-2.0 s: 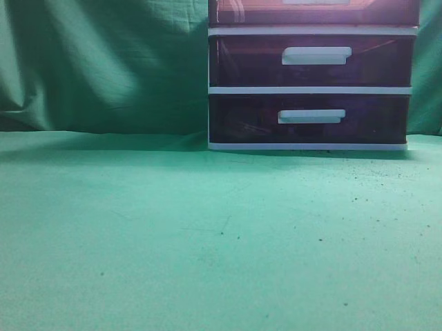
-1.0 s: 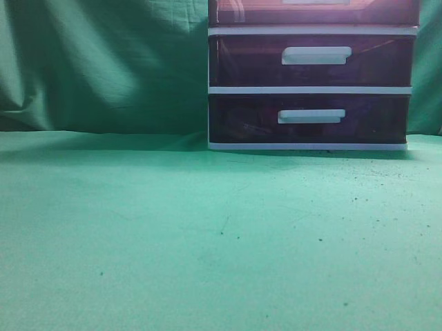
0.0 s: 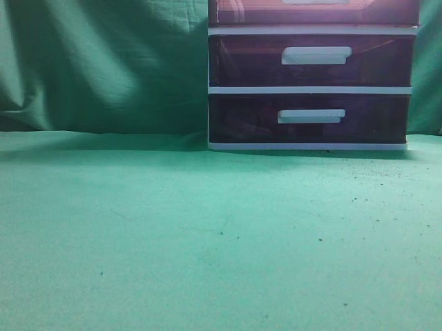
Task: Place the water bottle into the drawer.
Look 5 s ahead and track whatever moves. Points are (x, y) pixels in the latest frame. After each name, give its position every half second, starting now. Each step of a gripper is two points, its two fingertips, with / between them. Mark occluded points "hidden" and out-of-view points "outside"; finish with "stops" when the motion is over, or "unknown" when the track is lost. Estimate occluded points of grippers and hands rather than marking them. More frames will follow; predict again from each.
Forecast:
right gripper: outside outside outside outside outside outside outside outside (322, 4)/(355, 22) (352, 4)/(375, 17) (388, 5)/(399, 11)

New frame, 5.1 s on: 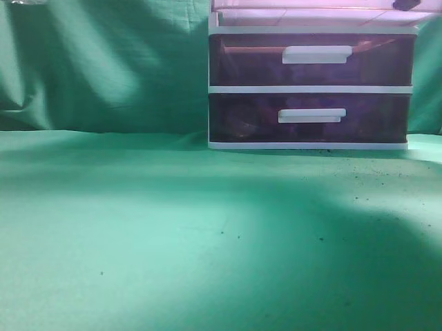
clear plastic water bottle: (27, 1) hidden hidden hidden hidden (250, 6) (315, 7) (319, 6) hidden hidden hidden
translucent purple drawer: (323, 9) (325, 8) (325, 8) (325, 8) (325, 9) (325, 10) (325, 9) (323, 9) (316, 10) (313, 11) (313, 12)
right gripper: (394, 5)/(403, 10) (428, 4)/(438, 9) (430, 6)/(439, 12) (430, 6)/(439, 12) (430, 7)/(439, 14) (431, 8)/(439, 15) (429, 6)/(438, 13) (413, 4)/(427, 12) (347, 2)/(375, 23) (318, 4)/(349, 24) (314, 8)/(342, 20)

